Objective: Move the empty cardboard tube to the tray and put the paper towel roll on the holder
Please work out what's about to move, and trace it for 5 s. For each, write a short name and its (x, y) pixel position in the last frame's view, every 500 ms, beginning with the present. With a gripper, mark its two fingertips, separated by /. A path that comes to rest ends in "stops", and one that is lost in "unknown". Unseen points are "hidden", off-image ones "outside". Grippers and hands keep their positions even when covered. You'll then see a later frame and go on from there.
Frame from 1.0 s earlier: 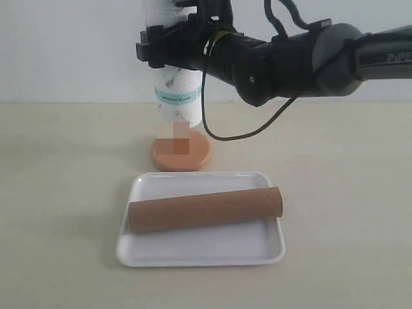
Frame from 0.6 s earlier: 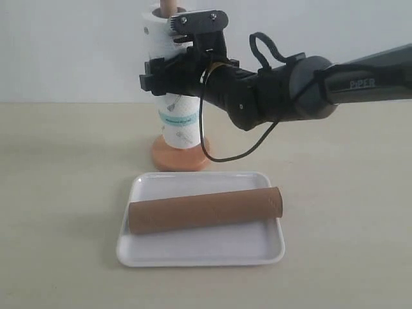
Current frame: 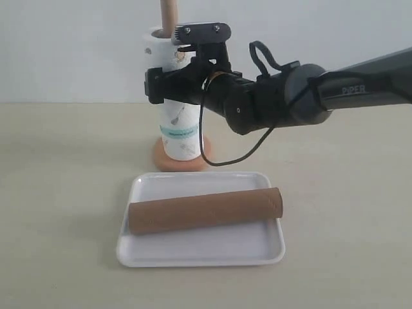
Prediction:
robot's right gripper: (153, 81)/(203, 74) (161, 78)/(215, 74) (209, 100)/(272, 93) (291, 153)/(294, 152) (298, 143)/(301, 143) outside outside outside stops

